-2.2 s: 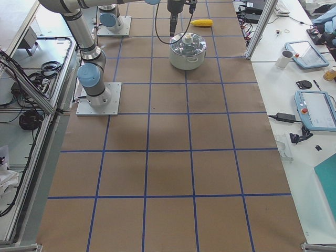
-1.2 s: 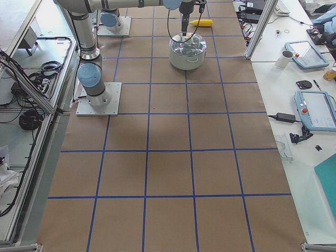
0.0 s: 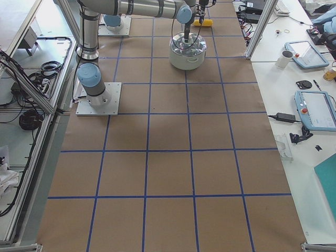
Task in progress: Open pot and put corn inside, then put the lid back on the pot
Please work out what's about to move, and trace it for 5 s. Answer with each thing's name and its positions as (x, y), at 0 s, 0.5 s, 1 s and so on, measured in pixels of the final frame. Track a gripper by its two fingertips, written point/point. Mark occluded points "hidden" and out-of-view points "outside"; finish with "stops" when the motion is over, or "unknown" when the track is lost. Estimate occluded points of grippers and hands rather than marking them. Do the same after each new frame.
glass pot lid: (188, 44) (189, 41) (190, 38) (190, 36) (188, 36) (187, 36) stops
yellow corn cob: (202, 23) (202, 20) (202, 17) (201, 14) (198, 12) (195, 19) (191, 29) (188, 39) (189, 45) (189, 50) (190, 52)
robot's left gripper: (201, 19)/(200, 24) (201, 25)/(200, 30) (201, 26)/(201, 28) (199, 19)/(199, 21) (196, 20)/(196, 21) (189, 30)/(189, 31) (186, 40)/(186, 41) (185, 47)/(185, 48) (187, 46)/(187, 51) (184, 39)/(185, 46) (188, 22)/(189, 30)
robot's right gripper: (187, 36)/(186, 44) (188, 38)/(187, 44) (189, 38)/(189, 43) (191, 29)/(190, 34) (188, 30)/(187, 35) stops

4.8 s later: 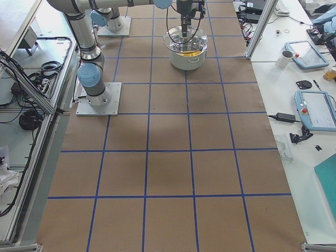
robot's left gripper: (186, 31)/(186, 38) (189, 9)/(191, 15) outside/(189, 3) outside stops
robot's right gripper: (185, 32)/(185, 37) (191, 32)/(191, 37) (192, 35)/(191, 40) (191, 38)/(190, 42) stops

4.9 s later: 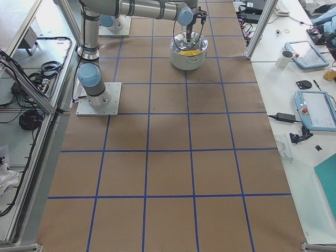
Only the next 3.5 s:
robot's right gripper: (189, 39)/(189, 43) (189, 39)/(188, 44) (189, 39)/(188, 44) (189, 37)/(188, 45) (189, 35)/(188, 44) (189, 26)/(188, 36) (188, 25)/(187, 35) (184, 27)/(184, 37)

